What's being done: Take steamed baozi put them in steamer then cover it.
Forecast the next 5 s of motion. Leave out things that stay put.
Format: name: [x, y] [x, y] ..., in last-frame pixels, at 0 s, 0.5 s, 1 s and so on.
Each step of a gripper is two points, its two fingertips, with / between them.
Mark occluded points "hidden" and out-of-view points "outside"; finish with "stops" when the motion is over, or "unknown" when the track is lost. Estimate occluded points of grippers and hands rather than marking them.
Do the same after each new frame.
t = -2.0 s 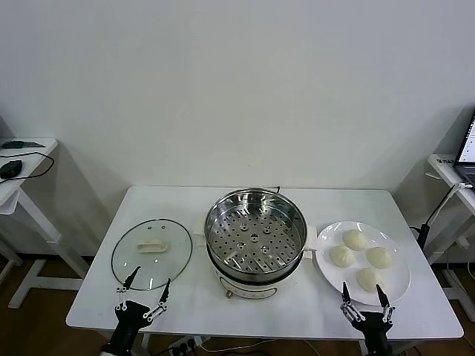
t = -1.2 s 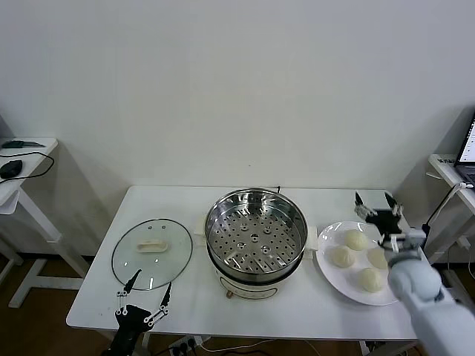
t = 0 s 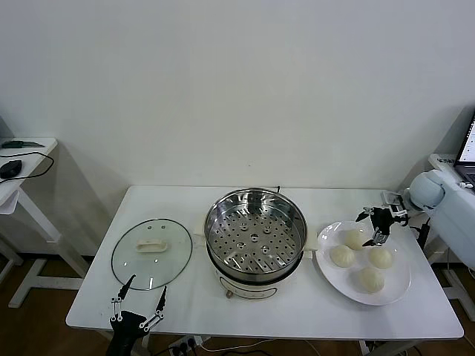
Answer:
white steamed baozi: [355, 240] [355, 240] [355, 240] [335, 231] [303, 216] [270, 201] [260, 204] [255, 211] [252, 217] stops
robot's right gripper: [360, 222]/[366, 247] [358, 226]/[365, 250] [355, 230]/[361, 250] [352, 218]/[360, 237] [304, 174]/[323, 191] [258, 191]/[282, 199] [247, 210]/[271, 214] [241, 216]/[268, 219] [264, 194]/[291, 205] [329, 206]/[346, 230] [346, 233]/[357, 258]

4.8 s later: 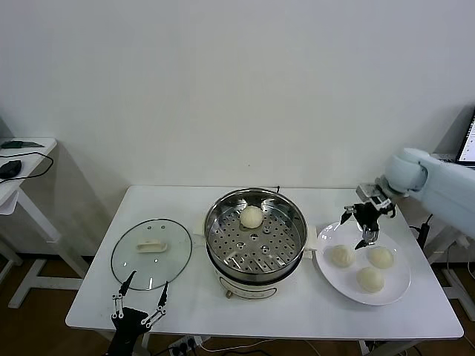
white steamed baozi: [342, 256] [342, 256] [342, 256] [342, 245] [321, 205] [287, 217] [254, 230] [228, 240] stops
robot's left gripper: [133, 271]/[167, 282] [128, 270]/[162, 280] [127, 269]/[161, 279] [127, 267]/[162, 277] [130, 266]/[165, 276] [129, 264]/[164, 273] [127, 264]/[162, 273] stops
robot's right gripper: [345, 225]/[358, 250] [344, 240]/[354, 265] [342, 247]/[349, 267] [341, 236]/[349, 255] [317, 196]/[329, 215] [264, 207]/[277, 225] [235, 222]/[246, 241] [225, 228]/[237, 251] [244, 208]/[259, 234] [334, 207]/[350, 234] [365, 246]/[380, 273]

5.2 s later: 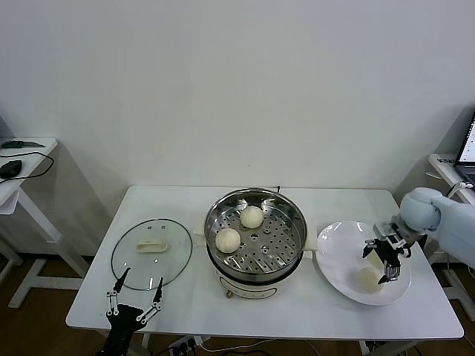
white steamed baozi: [370, 280] [370, 280] [356, 250] [324, 237] [279, 235] [268, 247] [264, 254] [260, 257] stops
robot's right gripper: [367, 257]/[381, 284] [367, 269]/[380, 293] [361, 254]/[374, 274] [308, 205]/[327, 221] [264, 228]/[289, 233] [256, 251]/[282, 249] [253, 259]/[279, 255] [246, 258]/[277, 254] [273, 212]/[304, 224] [352, 200]/[368, 226] [380, 230]/[391, 255]

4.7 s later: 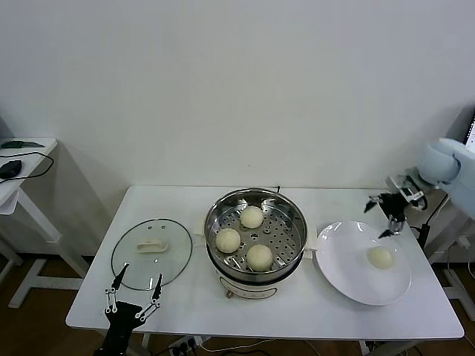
white steamed baozi: [380, 257] [380, 257] [380, 257] [380, 254] [378, 239] [338, 230] [298, 222] [281, 222] [280, 226] [279, 231] [279, 232]
robot's left gripper: [126, 265]/[161, 274] [124, 267]/[160, 276] [123, 268]/[158, 277] [122, 267]/[157, 277] [122, 266]/[158, 275] [124, 264]/[159, 274] [124, 263]/[159, 273] [124, 264]/[160, 273] [123, 265]/[159, 275] [123, 264]/[159, 273] [123, 254]/[159, 265]
robot's right gripper: [368, 212]/[381, 238] [382, 238]/[392, 263] [381, 243]/[389, 267] [378, 247]/[385, 268] [375, 233]/[382, 253] [328, 197]/[337, 217] [284, 204]/[296, 224] [279, 217]/[292, 236] [275, 224]/[288, 243] [271, 219]/[286, 242] [253, 194]/[262, 223]

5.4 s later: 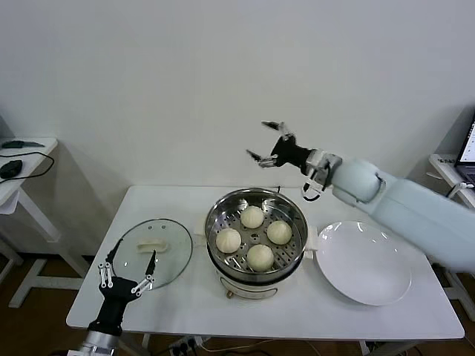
glass lid with white handle: [151, 254] [151, 254] [151, 254] [151, 254] [151, 254] [151, 254] [152, 253] [153, 251] [149, 249] [147, 233] [158, 200]
robot's left gripper: [120, 240]/[155, 251] [120, 227]/[150, 240] [132, 237]/[149, 252] [138, 241]/[148, 256] [143, 234]/[151, 249] [142, 228]/[150, 243] [145, 224]/[153, 239] [149, 227]/[154, 238] [150, 231]/[151, 234] [130, 214]/[131, 216] [144, 177]/[146, 179]
robot's right gripper: [263, 125]/[248, 153] [343, 137]/[313, 147] [375, 194]/[343, 194] [384, 213]/[351, 211] [385, 223]/[353, 220] [384, 227]/[351, 225] stops

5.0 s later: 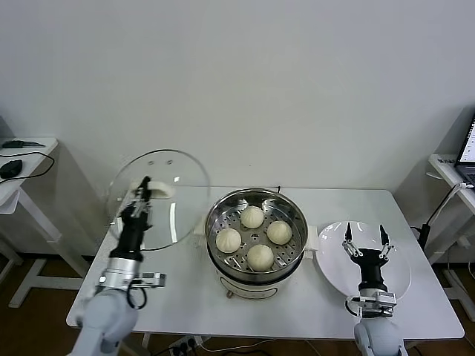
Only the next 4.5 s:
glass lid with white handle: [158, 200] [235, 216] [247, 222] [259, 229] stops
robot's left gripper: [144, 177]/[146, 179] [222, 185]/[223, 188] [250, 199]/[251, 202] [261, 202]/[261, 205] [259, 203]/[259, 206] [258, 204]/[258, 207] [256, 201]/[255, 209] [253, 198]/[254, 218] [229, 196]/[235, 218] [164, 195]/[189, 215]
robot's right gripper: [383, 227]/[351, 224] [388, 229]/[356, 225] [387, 231]/[356, 227] [385, 231]/[353, 227] [382, 230]/[351, 227] [381, 230]/[350, 226] [380, 230]/[349, 227] [377, 229]/[346, 226] [375, 229]/[344, 226] [373, 235]/[343, 232]

